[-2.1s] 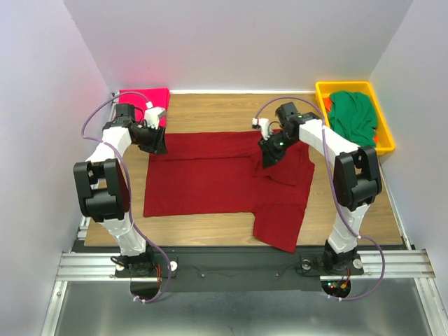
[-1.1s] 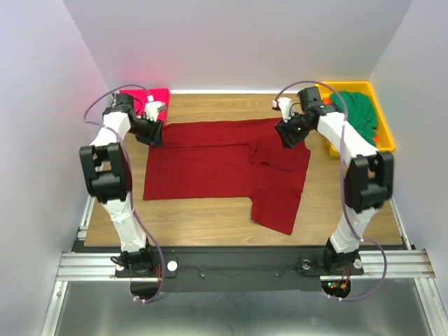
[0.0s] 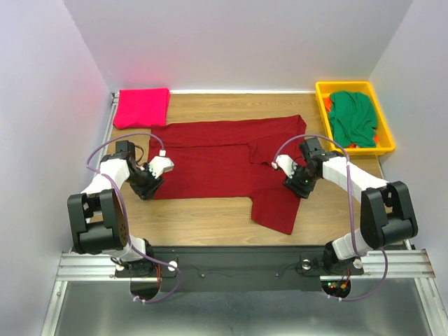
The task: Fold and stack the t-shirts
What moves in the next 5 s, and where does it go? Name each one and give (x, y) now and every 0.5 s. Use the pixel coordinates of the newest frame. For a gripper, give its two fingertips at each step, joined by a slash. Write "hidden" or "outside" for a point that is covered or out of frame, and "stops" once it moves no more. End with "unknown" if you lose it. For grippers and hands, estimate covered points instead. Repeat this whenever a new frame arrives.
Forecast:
dark red t-shirt: (232, 166) (232, 166) (232, 166) (232, 165) (232, 166) (233, 170) (234, 167) (230, 160) (230, 156) stops
robot's left gripper: (147, 189)/(153, 197) (146, 190)/(151, 199) (146, 191)/(151, 199) (147, 193)/(150, 198) (148, 190)/(148, 190) (146, 204)/(146, 204) (148, 173)/(148, 173) (149, 158)/(149, 158) (150, 153)/(150, 153) (150, 150)/(150, 150) (152, 146)/(152, 146)
robot's right gripper: (297, 196)/(300, 187) (297, 193)/(301, 183) (291, 210)/(294, 201) (293, 202)/(293, 202) (291, 194)/(291, 194) (300, 204)/(300, 204) (295, 180)/(295, 180) (292, 155)/(292, 155) (291, 143)/(291, 143) (290, 139)/(290, 139) (290, 137)/(290, 137)

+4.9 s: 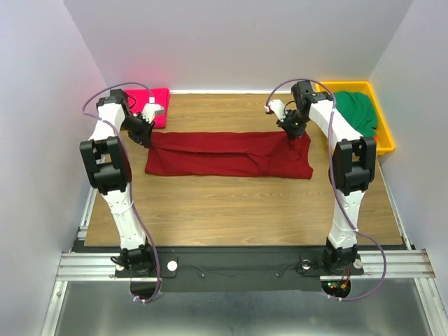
robot's left gripper: (151, 145)/(151, 145) (152, 142)/(157, 146) (139, 155)/(146, 159) (143, 163)/(152, 168) (145, 166)/(152, 169) (149, 169)/(149, 169) (149, 171)/(149, 171) (148, 174)/(148, 174) (148, 179)/(148, 179) stops
robot's right gripper: (291, 138)/(291, 138) (291, 140)/(292, 138) (299, 152)/(306, 147) (298, 169)/(306, 165) (301, 167)/(304, 166) (306, 167)/(306, 167) (301, 168)/(305, 167) (312, 170)/(312, 170) (308, 171)/(314, 170) (302, 165)/(308, 165) (304, 175)/(305, 175)

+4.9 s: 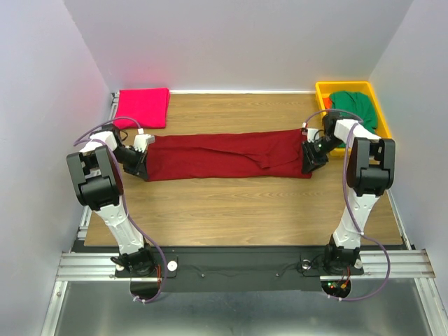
dark red t-shirt: (229, 155) (230, 158) (232, 169) stops
robot's left gripper: (148, 178)/(148, 178) (146, 180)/(146, 180) (141, 189)/(148, 192) (170, 142)/(176, 152) (250, 164)/(247, 177) (270, 182)/(264, 192) (268, 183)/(265, 188) (268, 179)/(264, 186) (265, 174)/(264, 178) (265, 170)/(265, 170) (262, 148)/(262, 148)
robot's right gripper: (302, 173)/(305, 173) (309, 176)/(309, 176) (307, 188)/(315, 187) (300, 165)/(306, 164) (296, 166)/(301, 167) (296, 170)/(301, 170) (296, 170)/(302, 170) (299, 167)/(304, 167) (299, 169)/(299, 169) (298, 166)/(298, 166) (295, 151)/(302, 151)

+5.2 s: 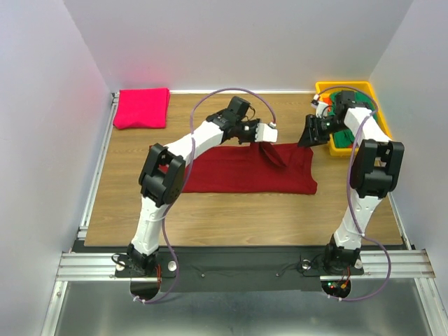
dark red t-shirt: (232, 168) (232, 167) (232, 167) (232, 167) (232, 168) (232, 169) (232, 169) (232, 169) (230, 168) (220, 165) (230, 176)
robot's left gripper: (258, 137)/(258, 137) (243, 124)/(245, 131) (229, 134)/(233, 140) (218, 137)/(221, 143) (218, 137)/(222, 142) (222, 138)/(225, 144) (225, 138)/(229, 143) (224, 138)/(227, 143) (204, 141)/(208, 144) (182, 160)/(183, 161) (203, 202)/(204, 203)
robot's right gripper: (298, 146)/(304, 147) (300, 153)/(301, 153) (286, 158)/(291, 157) (280, 164)/(282, 163) (286, 153)/(286, 153) (296, 174)/(297, 171) (281, 152)/(284, 149) (269, 157)/(272, 154) (271, 156)/(274, 153) (258, 130)/(261, 127) (258, 121)/(263, 115)

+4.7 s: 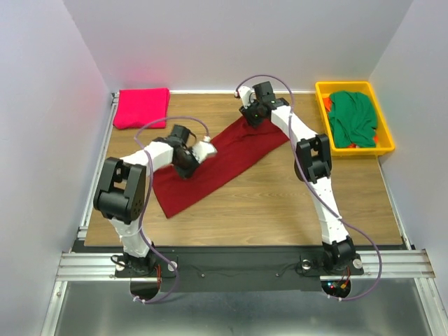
dark red t-shirt: (217, 165) (237, 181) (237, 181) (241, 178) (248, 173) (248, 173) (243, 164) (241, 160) stops
robot's left gripper: (190, 176)/(190, 177) (202, 187)/(203, 190) (211, 189)/(211, 191) (233, 204)/(233, 204) (243, 191)/(244, 196) (238, 189)/(239, 192) (230, 183)/(231, 185) (228, 175)/(229, 177) (210, 127)/(217, 141) (204, 166)/(206, 188) (213, 216)/(208, 229)
robot's right gripper: (252, 122)/(255, 119) (267, 117)/(273, 112) (265, 142)/(269, 141) (255, 124)/(258, 122) (249, 121)/(256, 116) (251, 129)/(256, 126) (251, 125)/(256, 122) (249, 117)/(257, 113) (248, 100)/(265, 88) (262, 171)/(270, 152) (264, 219)/(263, 207)

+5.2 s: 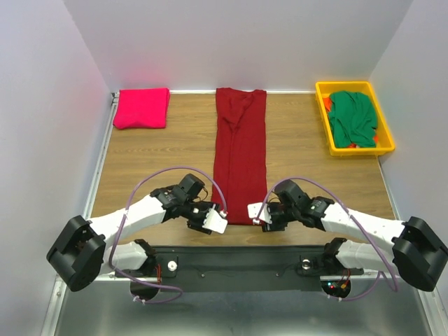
dark red t-shirt: (240, 158) (240, 158) (240, 158) (240, 157) (239, 161) (241, 153) (241, 142) (241, 142) (241, 141) (240, 141) (239, 137)
robot's left gripper: (214, 215)/(210, 227) (215, 217)/(211, 227) (214, 220)/(214, 220) (214, 216)/(214, 216) (212, 219)/(212, 219) (216, 185)/(216, 185) (221, 144)/(221, 144) (214, 131)/(217, 142) (219, 169)/(219, 180) (223, 179)/(223, 188) (222, 165)/(222, 165)
robot's right gripper: (263, 226)/(262, 215) (261, 223)/(260, 215) (262, 219)/(262, 219) (262, 209)/(262, 209) (266, 214)/(266, 214) (266, 182)/(266, 182) (263, 143)/(263, 143) (266, 143)/(268, 130) (265, 179)/(264, 171) (264, 185)/(263, 179) (264, 170)/(264, 170)

